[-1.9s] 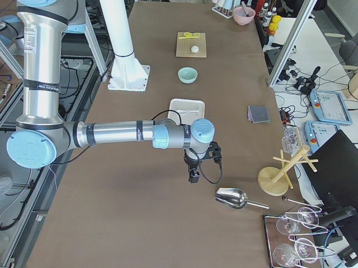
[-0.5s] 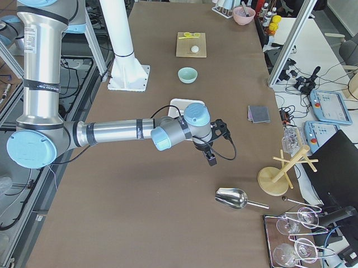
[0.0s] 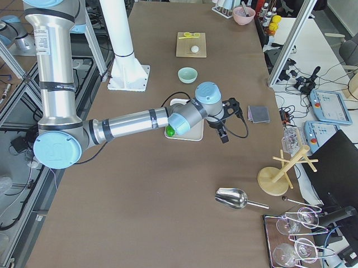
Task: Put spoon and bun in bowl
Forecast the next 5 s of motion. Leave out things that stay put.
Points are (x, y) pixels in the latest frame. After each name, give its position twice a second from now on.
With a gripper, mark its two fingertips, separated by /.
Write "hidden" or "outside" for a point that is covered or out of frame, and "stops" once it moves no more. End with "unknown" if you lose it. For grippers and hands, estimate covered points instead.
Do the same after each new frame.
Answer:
white spoon: hidden hidden (186, 112) (186, 112) (186, 111) (187, 104) (188, 97) (189, 88) (191, 74) stops
robot's left gripper: outside (208, 1)/(203, 3) (207, 10)/(202, 13) (207, 12)/(202, 15) (207, 12)/(202, 15) (207, 12)/(202, 15) (207, 13)/(202, 16) stops
robot's right gripper: (216, 126)/(224, 141) (214, 101)/(218, 116) (200, 99)/(203, 110) (191, 104)/(194, 114) (189, 109)/(191, 115) (190, 109)/(192, 114) (192, 107)/(193, 109) (195, 85)/(195, 87) (194, 72)/(193, 74) (193, 72)/(192, 73) (194, 68)/(190, 74)

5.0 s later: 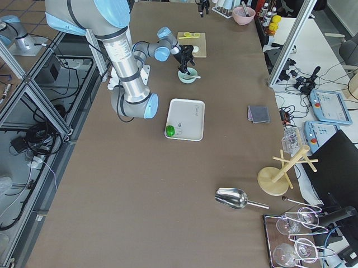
round white bun: (195, 49) hidden hidden hidden (195, 49) (194, 51) (193, 53) (190, 58) (187, 66) (187, 73) (187, 74)
robot's left gripper: (206, 16)/(201, 18) (207, 23)/(204, 26) (203, 37)/(200, 41) (199, 42)/(196, 47) (196, 46)/(193, 50) (195, 48)/(194, 48) (195, 49)/(194, 50) (189, 59)/(189, 60) (186, 65)/(186, 66) (188, 66)/(186, 69) (188, 59)/(185, 63)
robot's right gripper: (194, 67)/(190, 74) (199, 62)/(196, 72) (210, 75)/(211, 86) (212, 90)/(215, 102) (211, 95)/(215, 107) (211, 95)/(215, 106) (212, 102)/(217, 115) (213, 119)/(220, 132) (210, 131)/(217, 145) (203, 143)/(208, 159) (202, 154)/(206, 170)

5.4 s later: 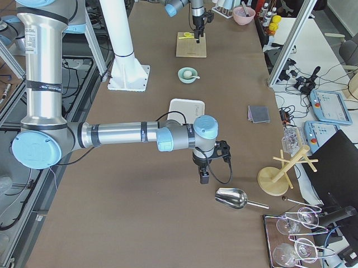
robot's left gripper: (201, 39)/(197, 44) (213, 9)/(208, 15) outside/(203, 1) outside outside stops
robot's right gripper: (199, 164)/(203, 181) (194, 172)/(197, 191) (194, 173)/(196, 192) (194, 173)/(196, 192) (194, 172)/(196, 192) (194, 172)/(196, 191) (194, 172)/(197, 191) (192, 172)/(195, 191) stops

